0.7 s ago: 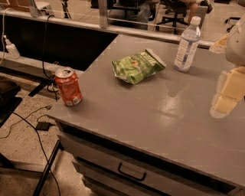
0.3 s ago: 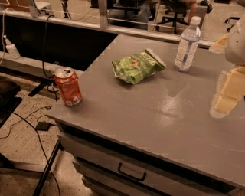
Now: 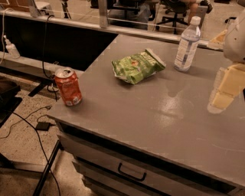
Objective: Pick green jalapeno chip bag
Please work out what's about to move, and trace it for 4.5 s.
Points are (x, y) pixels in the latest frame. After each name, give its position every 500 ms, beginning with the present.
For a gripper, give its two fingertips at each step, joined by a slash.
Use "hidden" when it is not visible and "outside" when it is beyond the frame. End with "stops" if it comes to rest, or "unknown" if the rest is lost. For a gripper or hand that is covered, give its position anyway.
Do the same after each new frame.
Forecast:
robot gripper: (214, 111)/(208, 46) (196, 97)/(189, 32) (177, 88)/(170, 25) (161, 83)/(154, 23) (150, 83)/(143, 26) (144, 82)/(139, 38) (142, 83)/(138, 44) (140, 82)/(136, 50) (138, 76)/(135, 56) (137, 69)/(135, 60)

